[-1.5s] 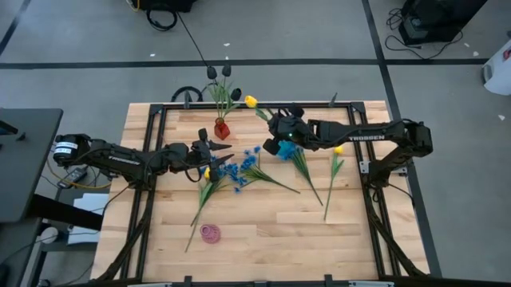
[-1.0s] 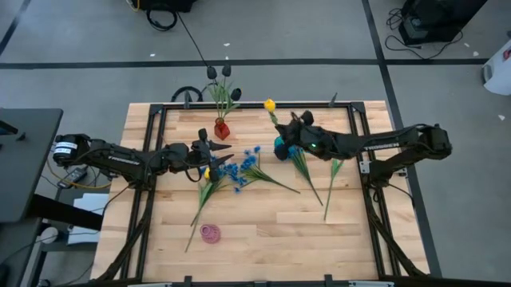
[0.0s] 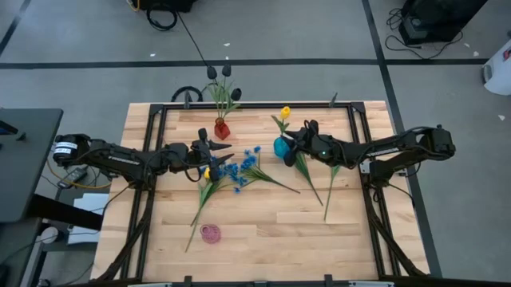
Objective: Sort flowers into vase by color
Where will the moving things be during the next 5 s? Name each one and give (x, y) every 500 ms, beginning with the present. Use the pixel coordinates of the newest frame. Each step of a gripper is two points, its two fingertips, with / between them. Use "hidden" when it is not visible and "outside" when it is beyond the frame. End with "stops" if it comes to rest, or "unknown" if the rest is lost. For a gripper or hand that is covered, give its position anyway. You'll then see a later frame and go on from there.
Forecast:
yellow tulip: (283, 128) (283, 123) (283, 117) (283, 112) stops
yellow tulip: (333, 176) (333, 176) (333, 176) (333, 176) (333, 176) (334, 176) (334, 175) (331, 172) (322, 157) (297, 130) (282, 128)
robot's right gripper: (281, 135)/(284, 132) (289, 147)/(293, 142) (325, 174)/(332, 172) (331, 182)/(338, 178) (332, 180)/(334, 179) (332, 180)/(335, 178) (331, 184)/(336, 181) (332, 183)/(333, 183) (331, 171)/(331, 171) (294, 140)/(294, 140) (278, 131)/(278, 131)

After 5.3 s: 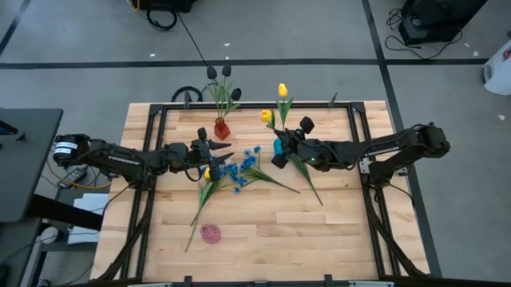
robot's left gripper: (231, 145)/(234, 153) (231, 145)/(234, 153) (231, 145)/(234, 153) (230, 144)/(233, 151) (222, 148)/(224, 155) (217, 158)/(218, 165) (206, 171)/(208, 177) (198, 194)/(202, 198) (201, 194)/(205, 198) (203, 194)/(205, 197) (205, 191)/(206, 192)
robot's right gripper: (275, 131)/(275, 131) (282, 138)/(282, 137) (282, 143)/(285, 139) (286, 144)/(293, 137) (295, 153)/(301, 145) (290, 164)/(294, 155) (288, 162)/(290, 151) (289, 158)/(291, 147) (289, 150)/(292, 139) stops

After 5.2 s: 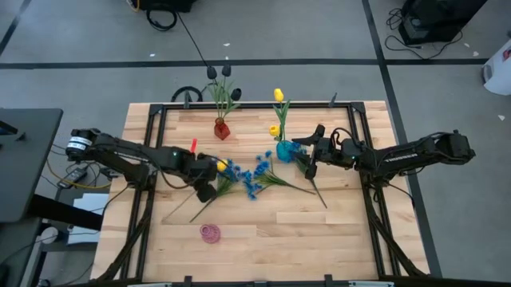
yellow tulip: (198, 189) (217, 164) (250, 157) (268, 160) (273, 160) (279, 156) (297, 151) (305, 136) (298, 132) (288, 132) (295, 132)
robot's left gripper: (204, 182)/(205, 183) (225, 160)/(226, 161) (257, 153)/(257, 154) (274, 157)/(274, 159) (274, 158)/(275, 160) (260, 154)/(262, 164) (253, 165)/(254, 174) (242, 167)/(243, 176) (236, 162)/(237, 170) stops
robot's right gripper: (289, 151)/(291, 140) (288, 155)/(290, 144) (281, 166)/(281, 154) (264, 167)/(265, 156) (265, 162)/(265, 161) (270, 161)/(270, 160) (288, 152)/(288, 151) (295, 137)/(296, 136) (290, 135)/(291, 133) (283, 138)/(284, 136) (285, 143)/(289, 135)

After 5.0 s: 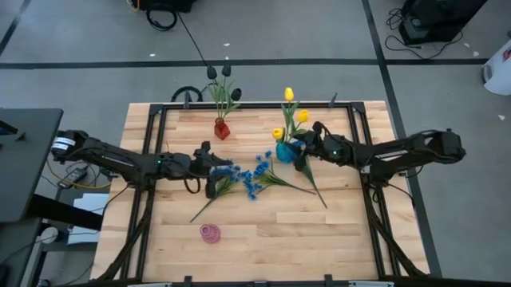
blue flower bunch: (303, 166) (303, 166) (303, 166) (305, 164) (311, 157) (317, 149) (323, 123) (320, 99) (285, 134) (250, 164) (233, 167)
robot's left gripper: (232, 163)/(234, 171) (230, 164)/(231, 172) (230, 166)/(231, 173) (226, 168)/(227, 175) (214, 158)/(215, 166) (215, 161)/(216, 169) (215, 162)/(215, 170) (214, 165)/(215, 172) (205, 191)/(202, 199) (196, 210)/(192, 218) (196, 221)/(193, 228)
robot's right gripper: (285, 143)/(289, 135) (296, 145)/(301, 136) (302, 162)/(308, 154) (311, 180)/(317, 174) (313, 181)/(317, 177) (318, 167)/(319, 166) (324, 147)/(325, 146) (324, 109)/(325, 108) (293, 145)/(293, 143) (259, 180)/(258, 178) (244, 184)/(244, 182)

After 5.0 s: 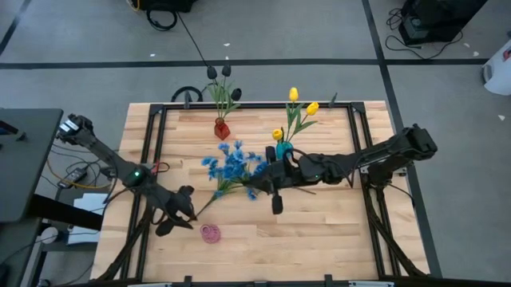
blue flower bunch: (233, 167) (230, 164) (231, 163) (231, 159) (226, 167) (226, 169) (217, 177) (218, 181) (227, 185) (233, 181) (227, 184)
pink vase: (210, 233) (210, 233) (213, 228) (218, 210) (228, 201) (231, 201) stops
robot's left gripper: (196, 221)/(193, 228) (206, 216)/(199, 232) (214, 224)/(209, 237) (220, 202)/(220, 211) (229, 194)/(230, 202) (231, 193)/(232, 201) (231, 189)/(233, 198) (231, 187)/(233, 195) (231, 187)/(233, 196) (231, 188)/(233, 196) (232, 191)/(233, 200)
robot's right gripper: (244, 184)/(244, 182) (241, 181)/(241, 179) (241, 180)/(241, 178) (241, 176)/(241, 174) (229, 182)/(229, 180) (224, 182)/(224, 180) (223, 186)/(223, 185) (226, 192)/(226, 189) (230, 198)/(230, 184) (243, 193)/(245, 174) (258, 203)/(260, 186)

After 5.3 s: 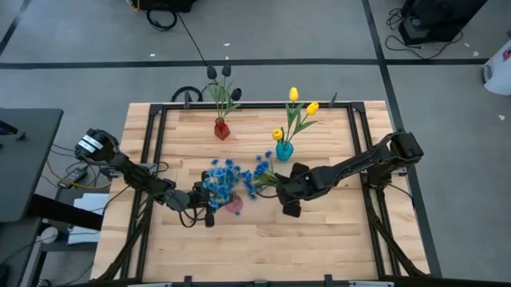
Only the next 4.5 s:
blue flower bunch: (274, 178) (274, 178) (274, 178) (273, 175) (270, 170) (264, 161) (263, 163) (269, 169) (273, 173) (263, 183)
robot's left gripper: (232, 192)/(233, 200) (232, 194)/(233, 205) (232, 197)/(232, 209) (232, 197)/(232, 209) (232, 197)/(232, 209) (232, 197)/(232, 209) (232, 197)/(232, 209) (232, 200)/(231, 212) (232, 197)/(232, 211) (234, 195)/(234, 208)
robot's right gripper: (285, 199)/(288, 185) (287, 190)/(291, 180) (287, 187)/(289, 183) (288, 186)/(288, 186) (285, 180)/(285, 180) (281, 171)/(281, 171) (278, 175)/(278, 175) (288, 181)/(288, 181) (284, 187)/(284, 187) (267, 192)/(267, 191)

